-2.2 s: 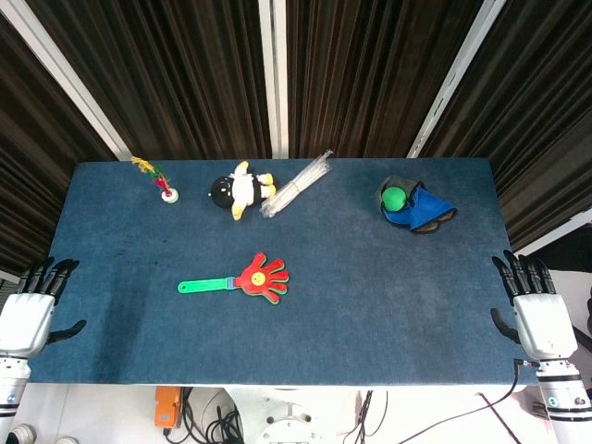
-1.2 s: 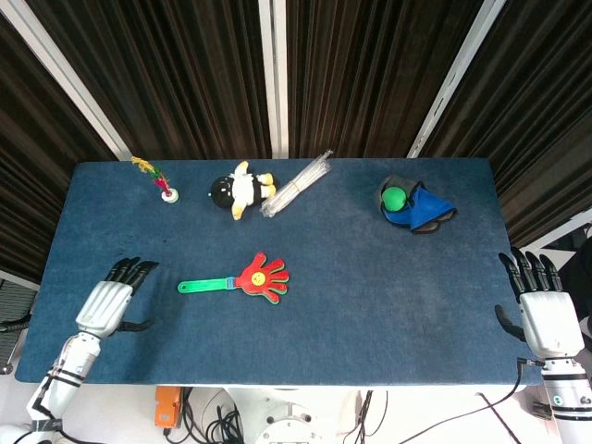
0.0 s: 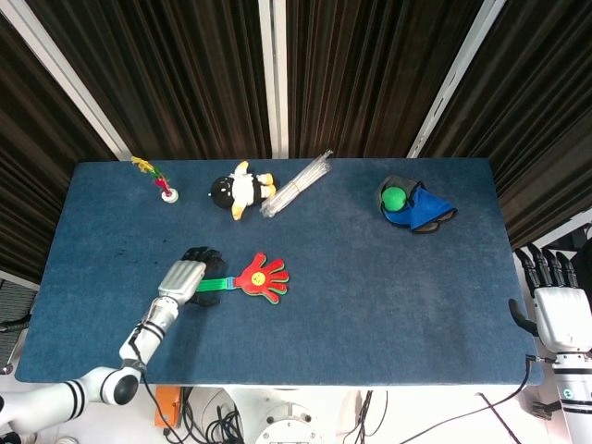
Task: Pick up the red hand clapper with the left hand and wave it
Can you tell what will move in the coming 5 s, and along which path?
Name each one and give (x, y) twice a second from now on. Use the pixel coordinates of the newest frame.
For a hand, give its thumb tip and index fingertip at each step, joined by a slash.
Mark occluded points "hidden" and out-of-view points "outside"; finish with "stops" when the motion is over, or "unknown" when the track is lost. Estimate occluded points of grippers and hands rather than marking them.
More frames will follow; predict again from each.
red hand clapper with green handle: (239, 279) (239, 279) (239, 279) (240, 276) (239, 271) (229, 274) (229, 278) (230, 282) (217, 270) (185, 235) (215, 271)
left robot hand: (218, 301)/(225, 264) (226, 297)/(230, 265) (228, 293)/(232, 267) (228, 289)/(232, 267) (225, 283)/(227, 267) (220, 277)/(221, 264) (220, 280)/(220, 266) (220, 282)/(220, 268) (215, 274)/(214, 261) (199, 260)/(200, 243) (205, 273)/(205, 257)

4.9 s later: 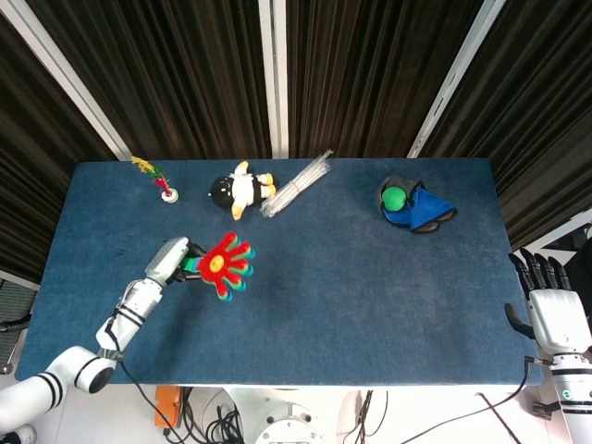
red hand clapper with green handle: (214, 265) (221, 293) (155, 213) (191, 247) (216, 278) (186, 231) (226, 273) (215, 258) (184, 229) (221, 277) (221, 278)
left robot hand: (204, 271)/(203, 254) (211, 280)/(213, 268) (180, 242)/(180, 227) (197, 256)/(197, 244) (211, 272)/(213, 260) (196, 254)/(196, 240) (214, 276)/(215, 262) (210, 269)/(211, 253) (199, 258)/(200, 240) (208, 278)/(208, 265) (209, 278)/(211, 266)

